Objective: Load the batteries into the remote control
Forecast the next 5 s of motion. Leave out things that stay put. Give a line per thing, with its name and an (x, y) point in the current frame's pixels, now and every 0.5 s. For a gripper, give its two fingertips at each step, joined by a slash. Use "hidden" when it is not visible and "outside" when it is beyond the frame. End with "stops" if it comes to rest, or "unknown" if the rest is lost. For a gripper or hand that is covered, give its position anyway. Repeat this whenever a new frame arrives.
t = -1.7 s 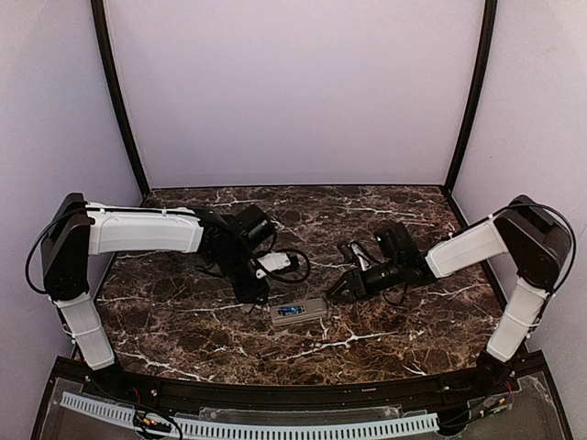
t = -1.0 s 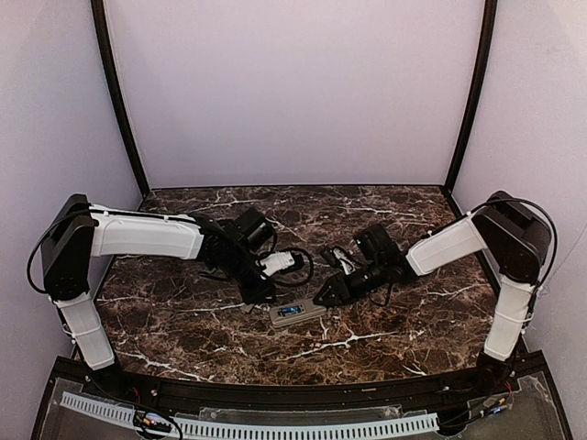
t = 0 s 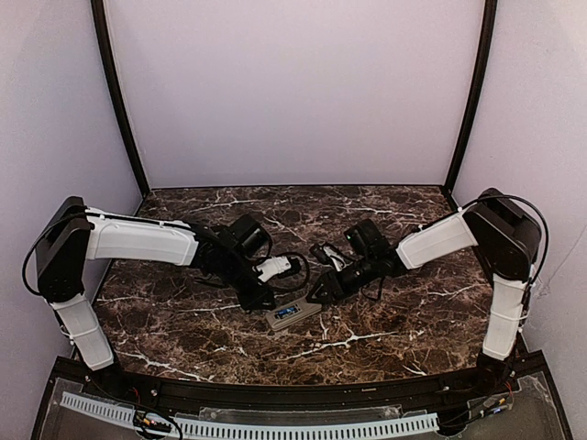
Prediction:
robot's left gripper: (271, 301)/(274, 308) (274, 302)/(277, 308) (272, 306)/(275, 312) (275, 310)/(277, 316) (277, 310)/(280, 316) (278, 304)/(281, 313) (274, 307)/(276, 314) (274, 311)/(276, 317) stops

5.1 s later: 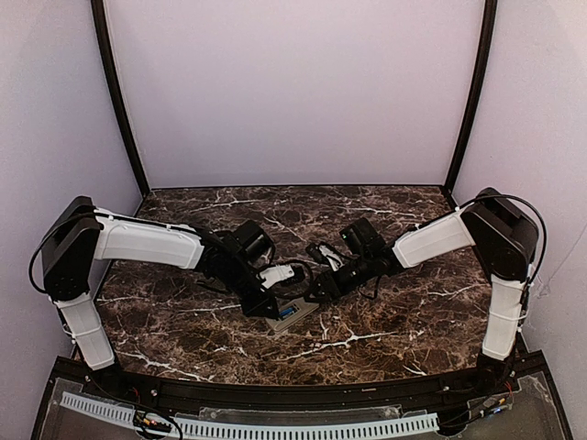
robot's left gripper: (276, 313)/(277, 316) (279, 312)/(280, 315) (279, 312)/(280, 315) (279, 312)/(280, 316) (279, 313)/(280, 316) (280, 314)/(281, 316) (285, 311)/(286, 313) (287, 289)/(291, 298) (245, 268)/(261, 286) (217, 282)/(245, 301) (232, 299)/(250, 309)
robot's right gripper: (306, 300)/(314, 297) (306, 300)/(314, 297) (306, 300)/(314, 297) (306, 300)/(314, 297) (306, 300)/(314, 297) (306, 300)/(314, 297) (306, 300)/(314, 297) (306, 299)/(315, 296) (313, 292)/(328, 287) (332, 255)/(354, 249) (347, 251)/(365, 250)

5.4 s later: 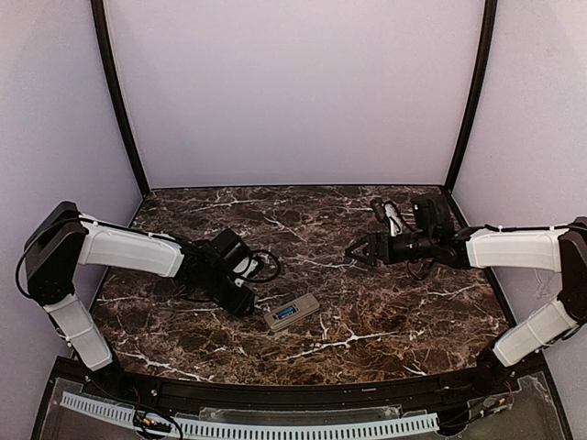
grey battery cover: (250, 303) (261, 300) (271, 296) (279, 301) (285, 307) stops
robot's left gripper: (239, 303)/(252, 311) (241, 303)/(250, 308) (258, 292)/(263, 298) (269, 305)/(273, 313) (277, 306)/(281, 313) stops
robot's right gripper: (347, 252)/(363, 251) (345, 258)/(362, 257) (344, 263)/(358, 263) (343, 270)/(356, 270) (349, 272)/(363, 273) stops

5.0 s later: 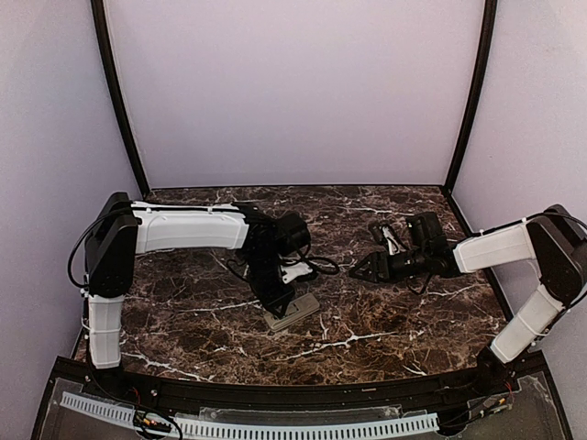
grey battery cover: (288, 310) hidden hidden (305, 283) (301, 320) (297, 347) (295, 349) hidden hidden hidden hidden
robot's left gripper: (276, 310)/(281, 316) (277, 310)/(282, 316) (279, 308)/(282, 311) (286, 298)/(288, 301) (306, 290)/(307, 293) (287, 315)/(291, 333) (301, 338)/(300, 354) (302, 350)/(302, 359) (302, 353)/(302, 356) (322, 339)/(322, 341) (319, 309)/(319, 311)
robot's right gripper: (351, 273)/(363, 274) (351, 274)/(364, 275) (351, 274)/(363, 275) (348, 271)/(357, 273) (337, 271)/(334, 271) (350, 270)/(352, 271) (356, 280)/(360, 280) (357, 282)/(361, 282) (357, 281)/(362, 282) (358, 277)/(362, 277) (347, 269)/(347, 272)

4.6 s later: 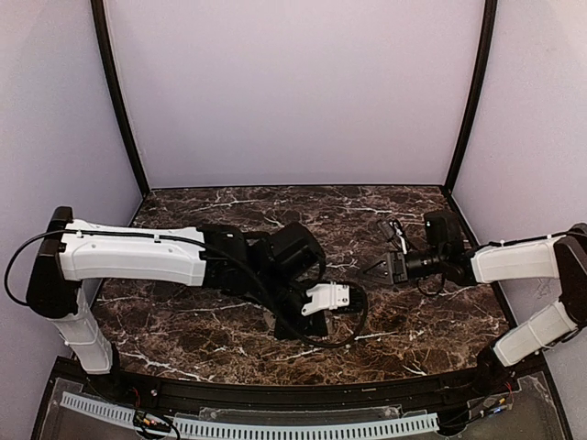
grey battery cover: hidden hidden hidden hidden hidden hidden (327, 239) (337, 217) (342, 210) (343, 212) (343, 215)
robot's left gripper: (325, 333)/(325, 335) (318, 308)/(318, 310) (314, 315)/(313, 316) (312, 318)/(312, 319) (311, 317)/(310, 319) (309, 289)/(307, 333) (300, 223)/(309, 261) (334, 237)/(324, 250) (340, 231)/(328, 235) (338, 217)/(326, 219) (342, 223)/(329, 224)
robot's right gripper: (358, 274)/(361, 274) (342, 273)/(342, 275) (323, 284)/(323, 286) (317, 296)/(317, 298) (316, 296)/(316, 296) (322, 285)/(322, 285) (339, 209)/(339, 209) (349, 202)/(348, 201) (356, 196)/(355, 194) (356, 201)/(355, 200) (355, 203)/(354, 202)

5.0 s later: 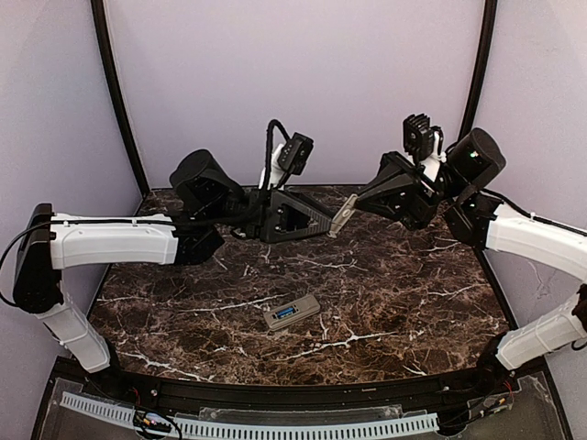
grey battery cover: (343, 215) (343, 216) (343, 216) hidden (462, 300) hidden hidden (462, 300) (457, 296) (422, 282) (413, 285)
robot's left gripper: (342, 224)/(329, 225) (339, 228)/(329, 228) (338, 230)/(330, 229) (325, 230)/(322, 232) (298, 262)/(307, 275) (304, 270)/(314, 286) (303, 260)/(312, 276) (298, 250)/(308, 268) (294, 255)/(305, 272) (287, 261)/(298, 277) (274, 271)/(286, 282)
robot's right gripper: (355, 203)/(354, 202) (354, 204)/(352, 203) (358, 211)/(346, 198) (362, 201)/(341, 165) (366, 249)/(385, 244) (414, 291)/(445, 299) (452, 296)/(477, 314) (461, 292)/(477, 304) (454, 285)/(466, 292) (410, 271)/(422, 274) (398, 276)/(411, 277)

